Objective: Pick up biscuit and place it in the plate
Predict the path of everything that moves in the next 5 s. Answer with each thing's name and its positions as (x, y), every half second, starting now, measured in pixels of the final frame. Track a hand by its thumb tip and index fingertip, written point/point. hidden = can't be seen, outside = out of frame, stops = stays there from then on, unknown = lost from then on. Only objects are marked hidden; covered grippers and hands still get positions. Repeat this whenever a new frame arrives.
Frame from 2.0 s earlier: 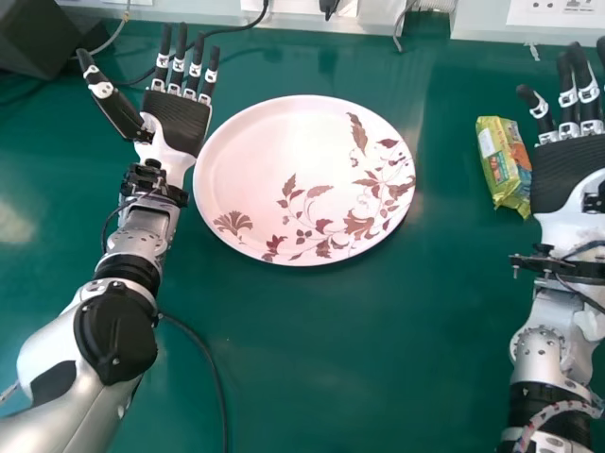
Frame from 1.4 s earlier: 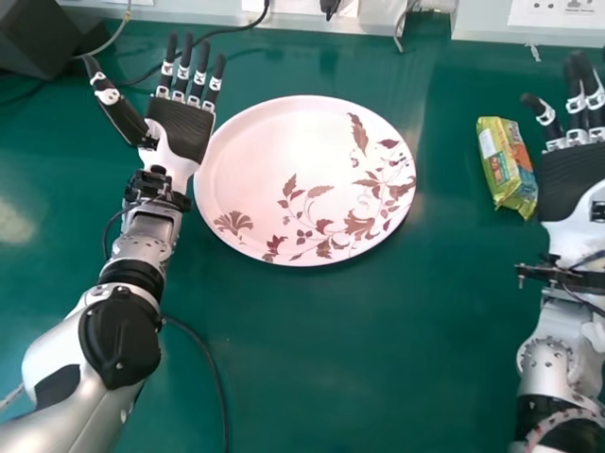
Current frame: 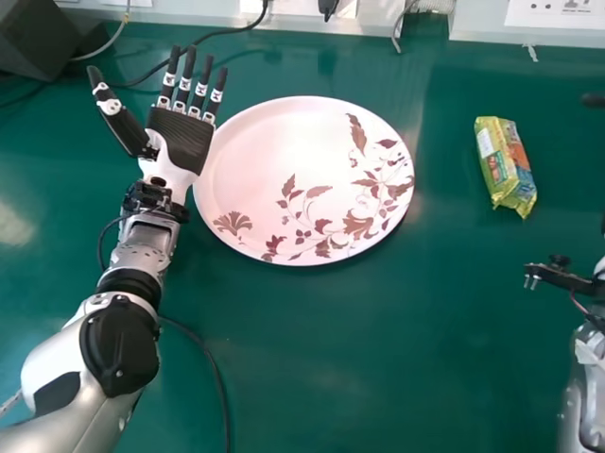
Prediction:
left robot hand: (92, 69)/(176, 48) (88, 69)/(172, 49) (84, 69)/(169, 49) (81, 69)/(166, 50) (81, 69)/(166, 51) (81, 69)/(165, 51) (79, 69)/(165, 50) stops
right robot hand: (603, 61)/(603, 33) (603, 40)/(603, 19) (603, 20)/(603, 6) (586, 7)/(603, 0) (558, 6)/(602, 0) (529, 11)/(581, 0) (503, 26)/(548, 8) (489, 42)/(531, 28) (475, 62)/(518, 53) (461, 79)/(512, 65) (452, 88)/(516, 63)

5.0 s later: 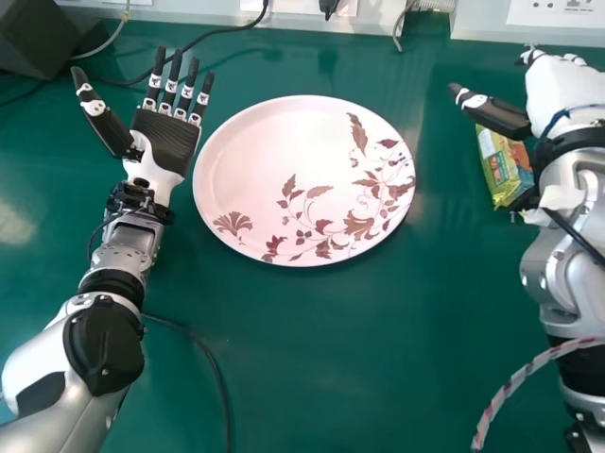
left robot hand: (76, 69)/(162, 48) (77, 69)/(164, 47) (75, 71)/(162, 48) (74, 73)/(161, 48) (74, 74)/(161, 49) (74, 75)/(161, 49) (74, 76)/(161, 49) (72, 77)/(158, 50) (68, 78)/(154, 49) (63, 77)/(152, 44) (60, 82)/(148, 43)
right robot hand: (452, 88)/(516, 63) (453, 94)/(521, 64) (457, 107)/(527, 79) (464, 122)/(529, 97) (470, 137)/(530, 116) (476, 153)/(530, 135) (477, 149)/(532, 138) (474, 150)/(525, 136) (469, 160)/(519, 141) (477, 165)/(520, 144) (485, 165)/(525, 139)

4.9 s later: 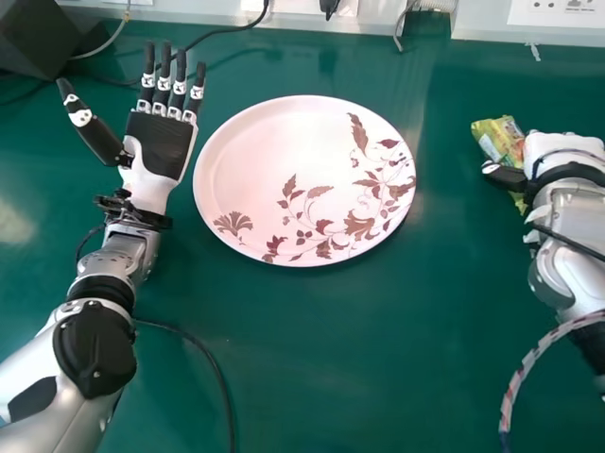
yellow-green biscuit packet: (513, 164) (513, 156) (509, 149) (510, 142) (513, 136) (514, 128) (514, 113) (516, 97) (514, 85) (507, 76) (491, 68)
left robot hand: (61, 81)/(149, 43) (61, 86)/(147, 47) (65, 92)/(148, 53) (65, 95)/(147, 57) (64, 96)/(145, 59) (61, 95)/(143, 59) (58, 94)/(140, 58) (57, 94)/(140, 58) (59, 92)/(143, 60) (61, 91)/(145, 61) (63, 91)/(147, 62)
right robot hand: (485, 167)/(525, 142) (484, 158)/(525, 132) (480, 150)/(521, 126) (481, 143)/(523, 119) (484, 138)/(526, 112) (485, 130)/(529, 103) (485, 114)/(532, 86) (487, 98)/(537, 67) (485, 86)/(537, 52) (476, 77)/(531, 41) (461, 72)/(515, 34)

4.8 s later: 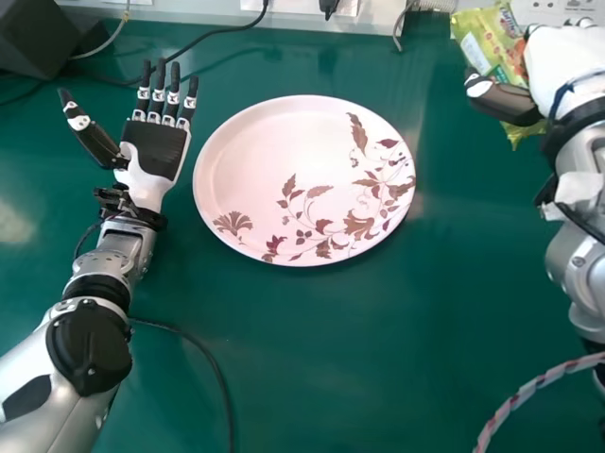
yellow-green biscuit packet: (500, 72) (478, 63) (455, 54) (428, 48) (404, 50) (381, 58) (360, 66) (343, 76) (329, 89) (323, 113) (320, 140)
left robot hand: (62, 91)/(147, 61) (64, 91)/(148, 62) (65, 91)/(150, 63) (67, 91)/(151, 64) (68, 89)/(152, 63) (70, 87)/(154, 61) (71, 86)/(155, 59) (72, 86)/(155, 59) stops
right robot hand: (469, 73)/(524, 37) (448, 70)/(502, 30) (427, 67)/(479, 23) (402, 62)/(452, 15) (378, 64)/(427, 15) (356, 71)/(402, 21) (337, 79)/(379, 29) (321, 89)/(361, 41) (309, 102)/(346, 58) (303, 125)/(337, 82) (301, 150)/(332, 109)

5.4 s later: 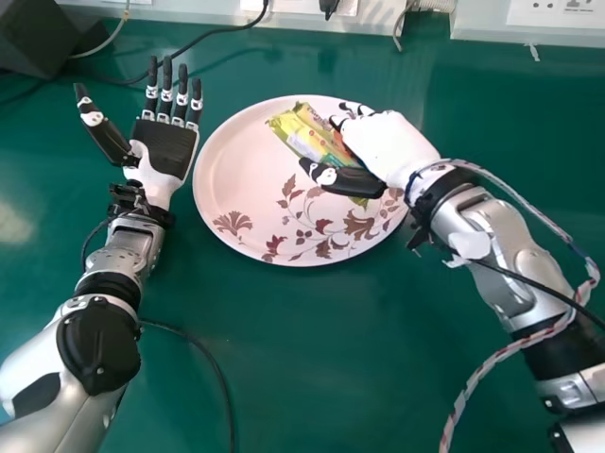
yellow-green biscuit packet: (320, 153) (328, 171) (328, 173) (329, 175) (329, 176) (327, 177) (325, 179) stops
left robot hand: (78, 85)/(152, 58) (80, 85)/(152, 58) (84, 83)/(156, 57) (87, 81)/(160, 57) (91, 79)/(164, 57) (93, 80)/(165, 59) stops
right robot hand: (302, 161)/(331, 123) (310, 183)/(332, 143) (309, 186)/(331, 145) (309, 188)/(329, 147) (308, 191)/(328, 149) (305, 193)/(327, 150) (300, 187)/(322, 147) (293, 176)/(316, 142) (301, 170)/(320, 129) (303, 160)/(321, 108) (314, 139)/(334, 78)

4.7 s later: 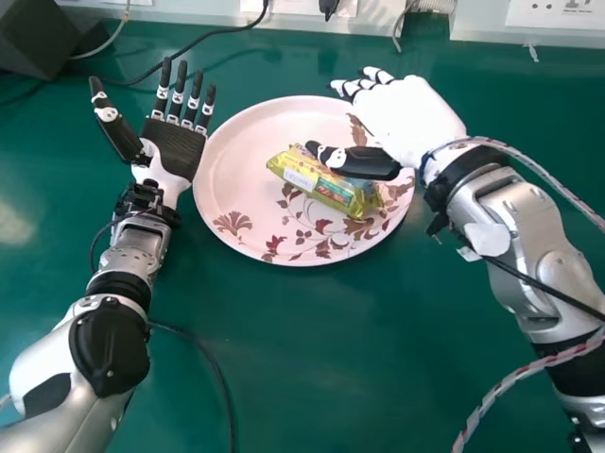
left robot hand: (94, 79)/(167, 59) (95, 78)/(169, 58) (93, 76)/(168, 55) (81, 33)/(162, 8) (92, 20)/(171, 0) (87, 22)/(166, 0) (85, 21)/(160, 0) (88, 18)/(160, 0) (88, 17)/(163, 0) (84, 15)/(164, 0) (82, 13)/(165, 0)
right robot hand: (309, 144)/(329, 87) (317, 135)/(337, 73) (325, 128)/(355, 62) (343, 116)/(372, 55) (364, 103)/(391, 36) (397, 87)/(430, 14) (458, 60)/(463, 21) (517, 33)/(489, 11) (571, 17)/(529, 0) (592, 13)/(577, 0) (603, 12)/(603, 0)

